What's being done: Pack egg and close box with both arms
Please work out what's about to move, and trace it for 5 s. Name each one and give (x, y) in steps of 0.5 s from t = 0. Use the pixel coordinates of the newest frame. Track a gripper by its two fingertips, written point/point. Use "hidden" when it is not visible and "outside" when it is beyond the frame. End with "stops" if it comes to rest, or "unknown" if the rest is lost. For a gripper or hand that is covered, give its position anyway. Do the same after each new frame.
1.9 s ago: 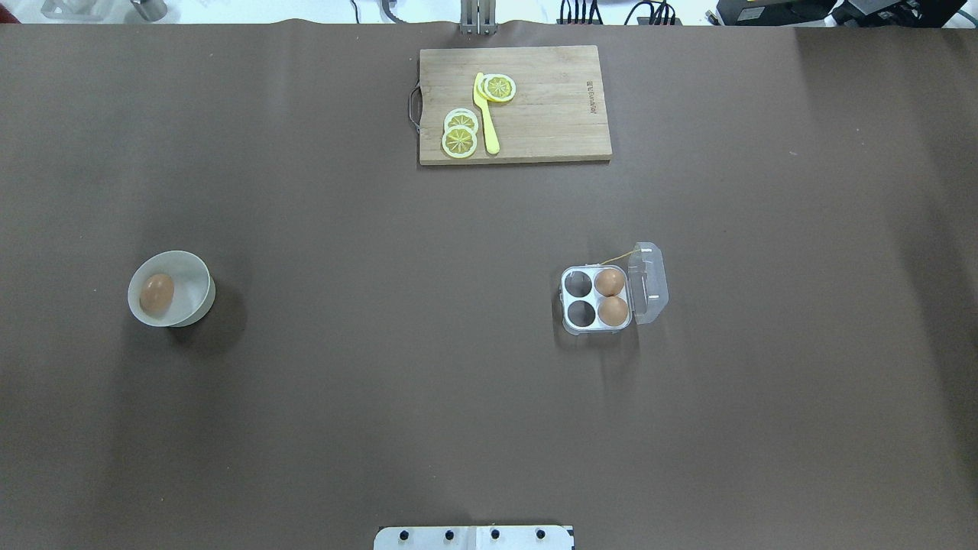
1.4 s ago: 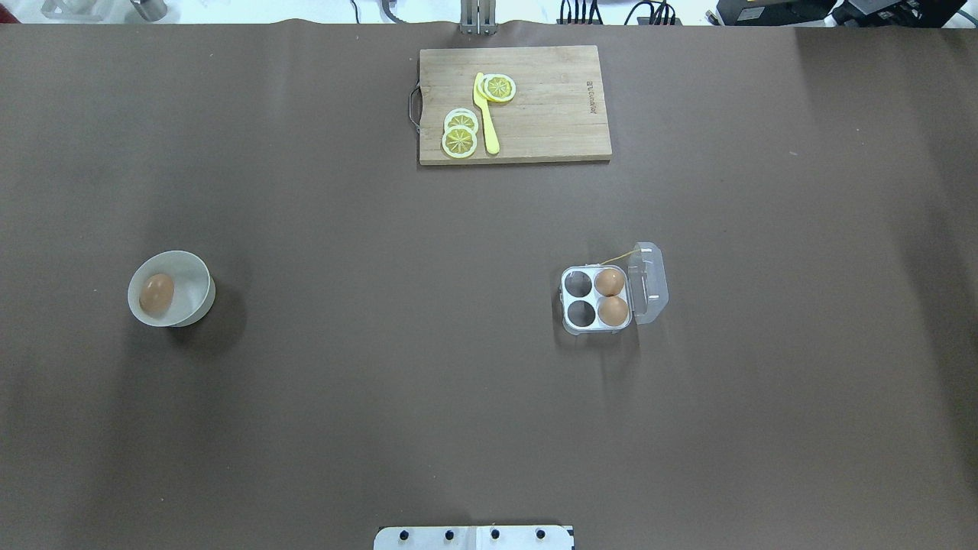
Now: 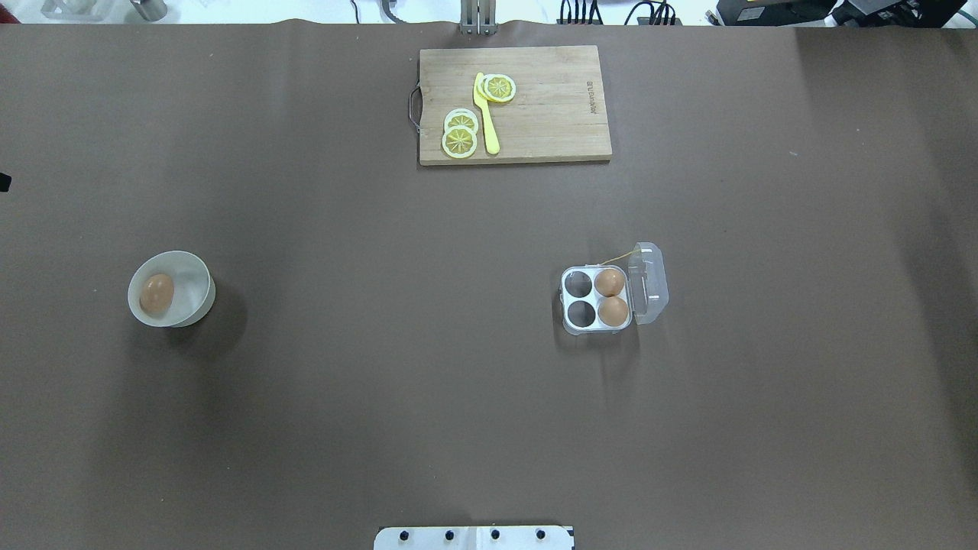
robot's left gripper: outside/(5, 186) (34, 191)/(90, 188) (96, 220)/(154, 217) (124, 249)/(181, 248) (137, 263)/(194, 264) (137, 270)/(193, 271) (129, 276)/(185, 278) (141, 278)/(196, 278) (144, 284)/(198, 285) stops

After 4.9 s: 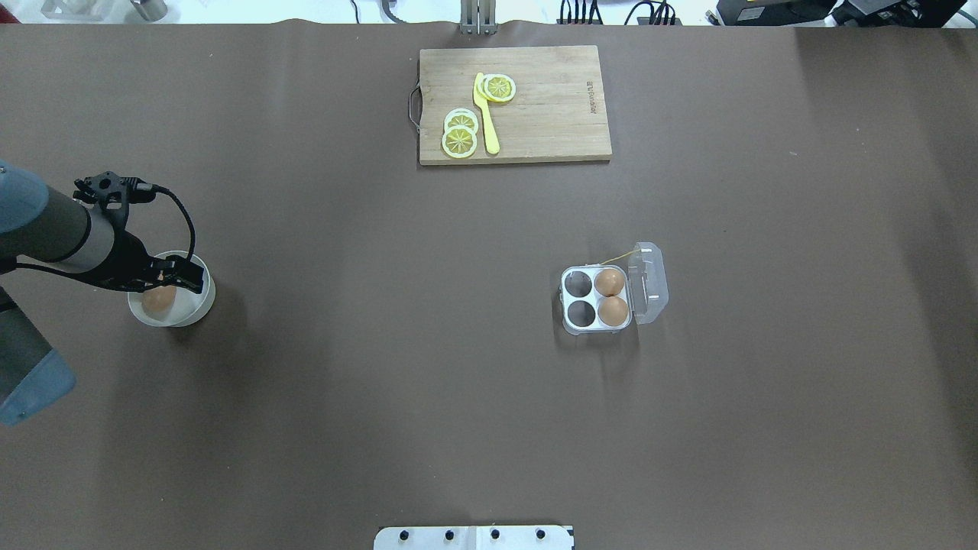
brown egg: (159, 296) (167, 297) (179, 298) (179, 298) (181, 298) (183, 298) (186, 298) (203, 278) (224, 253) (245, 227) (288, 232)
robot's left gripper: (144, 286)/(198, 288) (148, 288)/(200, 290) (157, 292)/(201, 294) (160, 295)/(203, 298) (169, 297)/(200, 299) (173, 296)/(200, 298) (176, 296)/(203, 298) (167, 286)/(194, 287) (178, 261)/(207, 261) (235, 227)/(264, 227) (305, 232)/(333, 233)

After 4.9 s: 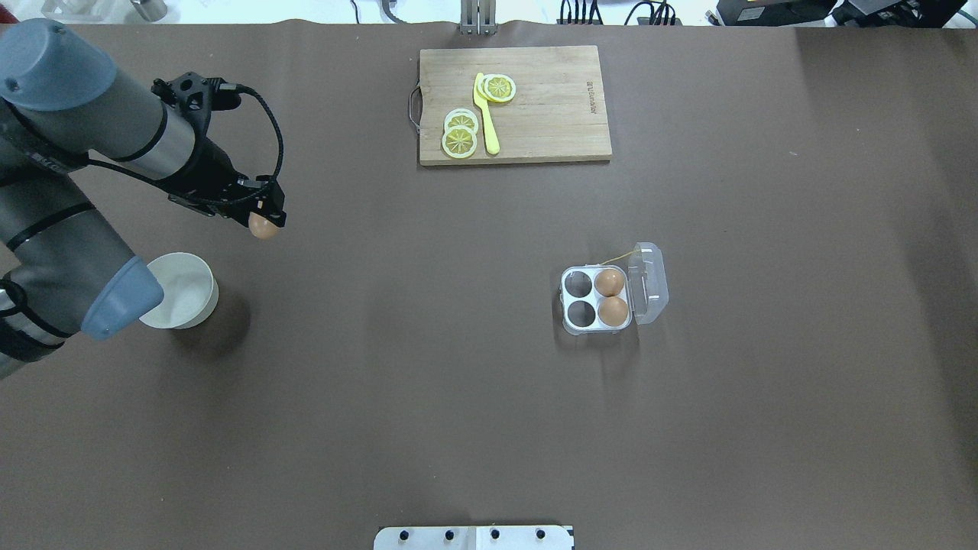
brown egg: (263, 223) (377, 261) (442, 287) (491, 301) (543, 309) (569, 309) (592, 309) (604, 306) (593, 292) (581, 282) (581, 283)
robot's left gripper: (290, 227)/(318, 227) (366, 257)/(395, 258) (427, 284)/(457, 284) (477, 298)/(507, 298) (526, 305)/(557, 305) (555, 307)/(585, 307) (576, 309)/(607, 309) (584, 297)/(615, 298) (570, 275)/(600, 275) (562, 275)/(591, 275) (564, 281)/(592, 281)

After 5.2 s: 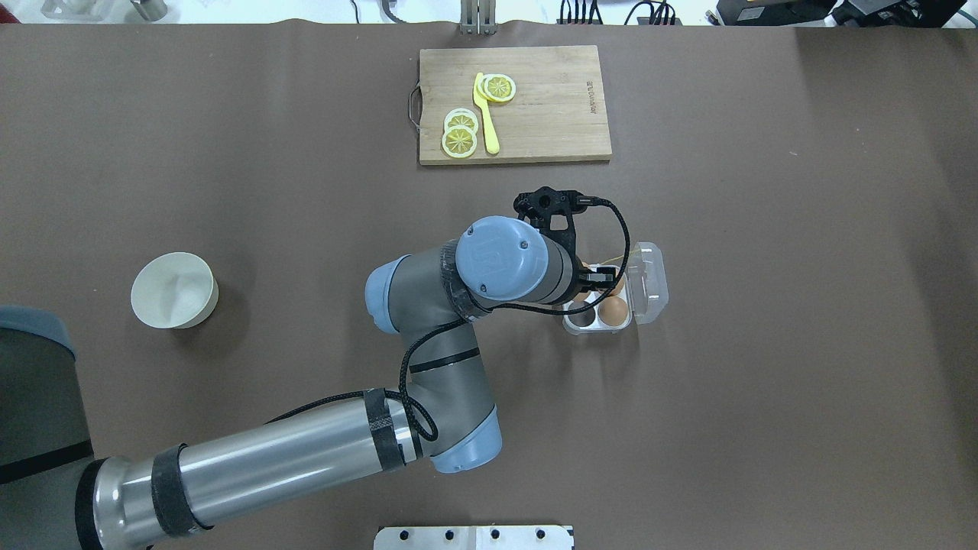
robot's left gripper: (564, 284)/(593, 284) (562, 288)/(600, 289) (558, 280)/(609, 282) (490, 255)/(543, 257) (403, 229)/(457, 237) (281, 199)/(333, 211) (146, 186)/(197, 203) (24, 204)/(76, 228) outside/(0, 258) outside outside

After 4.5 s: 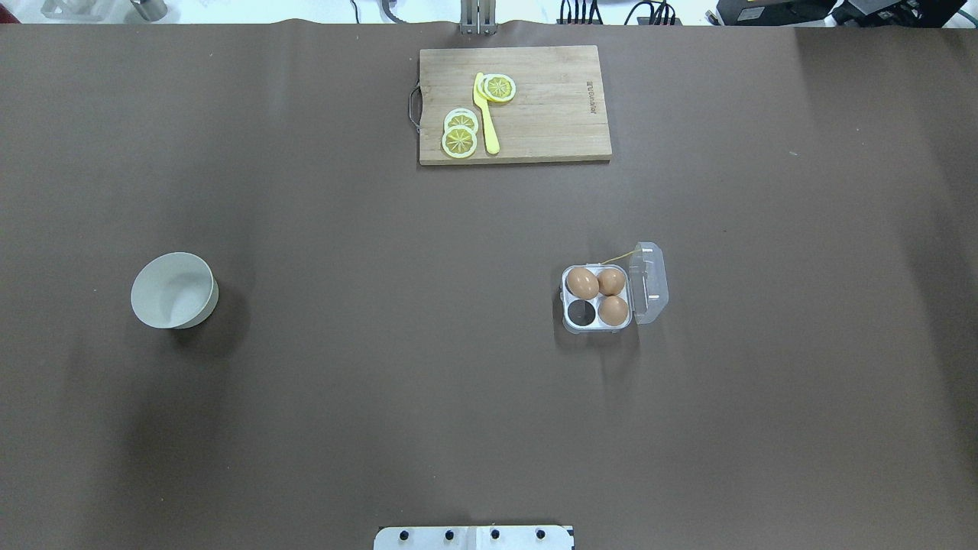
robot's right gripper: outside outside outside (972, 216)/outside (917, 208)/(919, 209) (847, 195)/(847, 196) (780, 207)/(781, 208) (720, 227)/(721, 228) (682, 239)/(683, 240) (657, 258)/(658, 258) (634, 262)/(635, 262)

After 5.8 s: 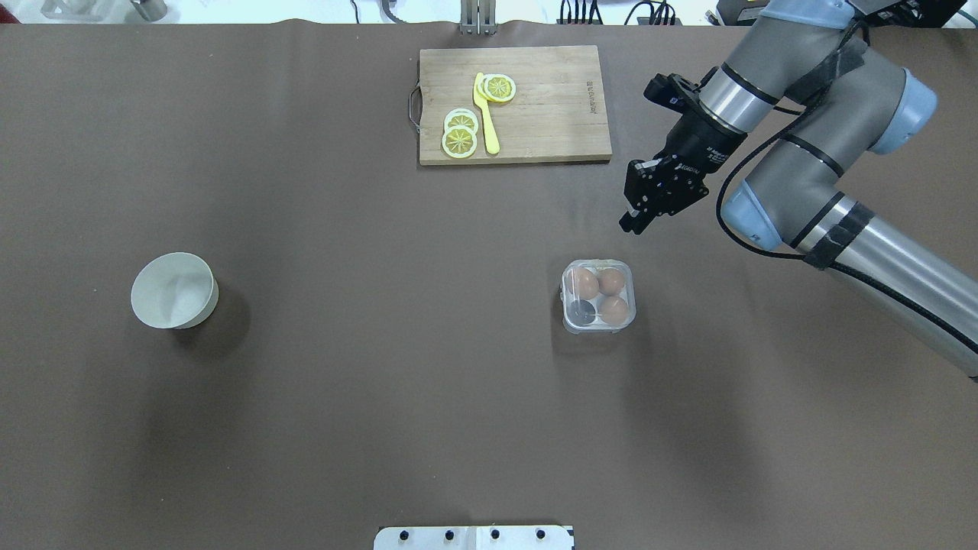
robot's right gripper: (626, 227)/(632, 228) (667, 189)/(699, 197) (753, 172)/(793, 183) (872, 180)/(916, 187) (972, 229)/outside outside outside outside outside outside outside

